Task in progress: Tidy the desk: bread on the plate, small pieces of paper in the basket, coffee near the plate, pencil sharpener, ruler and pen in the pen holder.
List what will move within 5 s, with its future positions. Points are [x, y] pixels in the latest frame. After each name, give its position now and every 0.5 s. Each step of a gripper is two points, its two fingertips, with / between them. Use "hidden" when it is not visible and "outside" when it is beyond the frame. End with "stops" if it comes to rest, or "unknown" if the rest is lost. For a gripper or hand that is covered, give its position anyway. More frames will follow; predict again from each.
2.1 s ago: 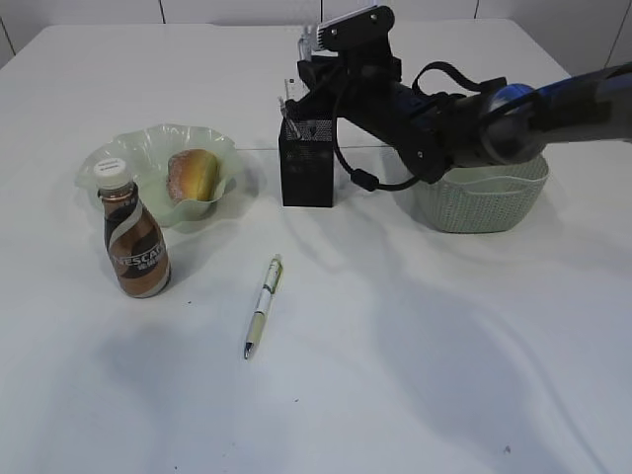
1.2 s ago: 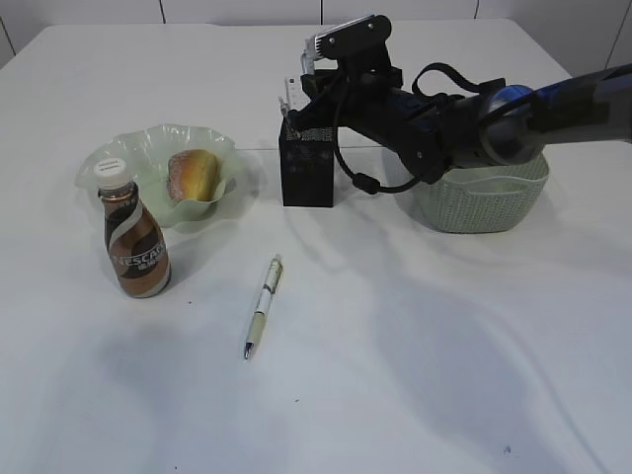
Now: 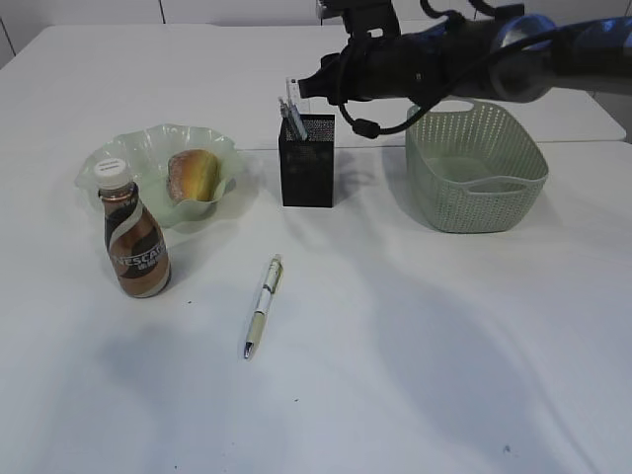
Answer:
robot's right gripper: [324, 81]/[347, 75] [337, 101]/[358, 101] [345, 133]/[367, 131] [270, 141]/[296, 142] [233, 163]/[272, 165] [213, 190]/[260, 195] [230, 214]/[275, 219] [235, 247]/[278, 250] [242, 276]/[283, 278] [240, 298]/[280, 300] [246, 296]/[286, 297]

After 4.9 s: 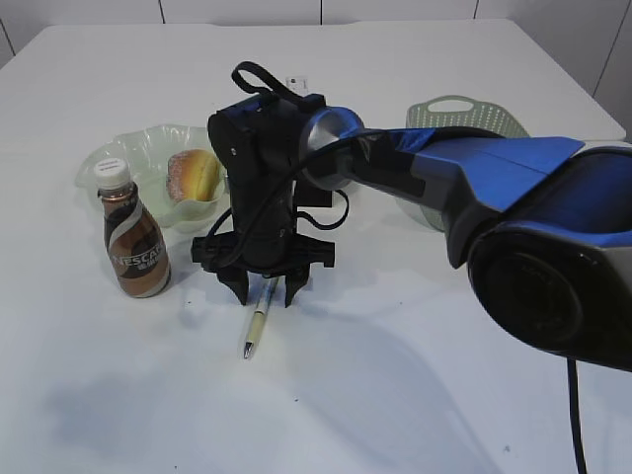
cream and white pen: [263, 306] [263, 306] [263, 306] [257, 292] [252, 278] [259, 242] [269, 195] [251, 159] [211, 84] [235, 61] [280, 34]
robot's right gripper: [245, 296]/[286, 297] [245, 296]/[286, 296] [256, 296]/[275, 296] [260, 296]/[269, 296] [247, 289]/[257, 287] [243, 243]/[252, 240] [265, 189]/[273, 184] [241, 152]/[249, 147] [203, 81]/[211, 75] [214, 39]/[223, 33] [280, 1]/outside

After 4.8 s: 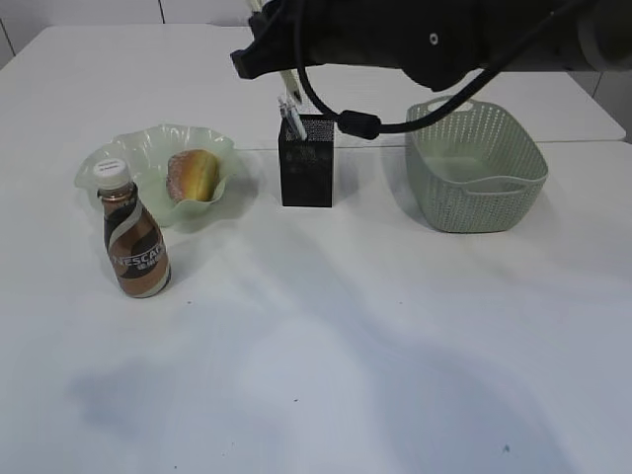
cream and white pen: [274, 42] [290, 21] [311, 41] [312, 53] [305, 59] [312, 78] [315, 99] [316, 121] [316, 143] stops
robot's right gripper: [264, 22]/[273, 17] outside [307, 33]/[315, 31] [308, 45]/[316, 43] [298, 55]/[306, 52] [314, 76]/[322, 74] [314, 87]/[321, 85] [311, 95]/[321, 91] [307, 103]/[325, 98] [308, 99]/[329, 94] outside

